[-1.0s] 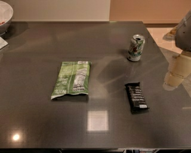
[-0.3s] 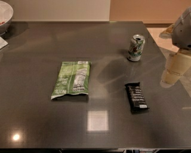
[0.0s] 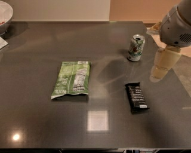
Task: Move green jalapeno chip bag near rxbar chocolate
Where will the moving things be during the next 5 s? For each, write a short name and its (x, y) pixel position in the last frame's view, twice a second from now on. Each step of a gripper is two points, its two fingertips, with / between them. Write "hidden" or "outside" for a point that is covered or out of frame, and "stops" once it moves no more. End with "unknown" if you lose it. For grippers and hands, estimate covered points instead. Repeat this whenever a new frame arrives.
green jalapeno chip bag: (73, 79) (73, 79) (73, 79) (73, 79) (73, 79) (73, 79) (73, 79) (73, 79) (72, 78) (75, 76) (81, 74)
robot gripper with beige fingers: (147, 32)/(154, 80) (126, 28)/(136, 73) (105, 27)/(120, 67) (87, 34)/(107, 70) (72, 41)/(97, 74) (66, 49)/(92, 78) (62, 57)/(91, 82) (63, 63)/(89, 83) (67, 71)/(84, 82) (74, 72)/(83, 79) (83, 70)/(88, 75)

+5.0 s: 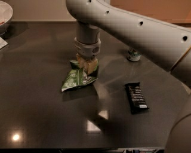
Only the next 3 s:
green jalapeno chip bag: (81, 74) (93, 72) (103, 71) (111, 72) (117, 72) (118, 73) (115, 76)
robot gripper with beige fingers: (83, 70)/(88, 75) (94, 68)/(99, 73) (105, 67)/(110, 73) (113, 69)/(118, 74) (119, 69)/(124, 75) (119, 65)/(127, 77) (112, 55)/(132, 83)

